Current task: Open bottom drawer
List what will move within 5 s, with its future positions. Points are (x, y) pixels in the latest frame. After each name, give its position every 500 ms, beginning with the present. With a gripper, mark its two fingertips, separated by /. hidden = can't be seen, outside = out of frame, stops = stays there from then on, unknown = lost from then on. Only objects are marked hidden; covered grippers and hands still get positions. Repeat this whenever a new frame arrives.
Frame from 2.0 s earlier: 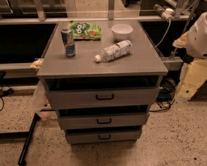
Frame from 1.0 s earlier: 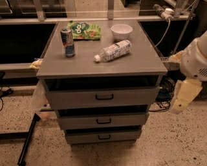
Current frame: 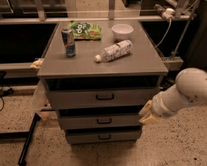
robot gripper with yellow fingers: (139, 114)/(140, 121) (137, 122)/(138, 128) (135, 130)/(136, 134) (133, 136)/(134, 139) (131, 138)/(132, 141) (129, 140)/(130, 143) (128, 142)/(129, 145) (125, 143)/(125, 145) (124, 142)/(124, 144) (124, 136)/(124, 149) (124, 130)/(125, 153)

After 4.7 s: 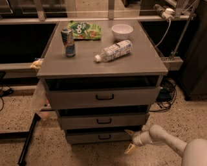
robot gripper with yellow fingers: (125, 130)/(125, 153) (124, 130)/(124, 153) (123, 129)/(123, 152) (122, 128)/(123, 152) (121, 126)/(123, 151) (122, 126)/(123, 150) (123, 126)/(124, 150) (125, 126)/(126, 150) (125, 127)/(125, 149) (125, 129)/(125, 142) (125, 131)/(125, 139)

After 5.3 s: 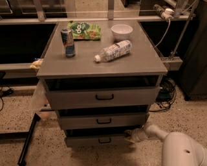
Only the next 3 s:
grey drawer with black handle: (104, 137) (104, 138) (104, 139) (104, 139) (104, 139) (105, 142) (105, 146)
robot gripper with yellow fingers: (125, 131)/(125, 139) (125, 133)/(125, 140) (125, 132)/(126, 145) (126, 130)/(128, 152) (128, 132)/(132, 160) (130, 137)/(135, 163) (132, 142)/(138, 165)

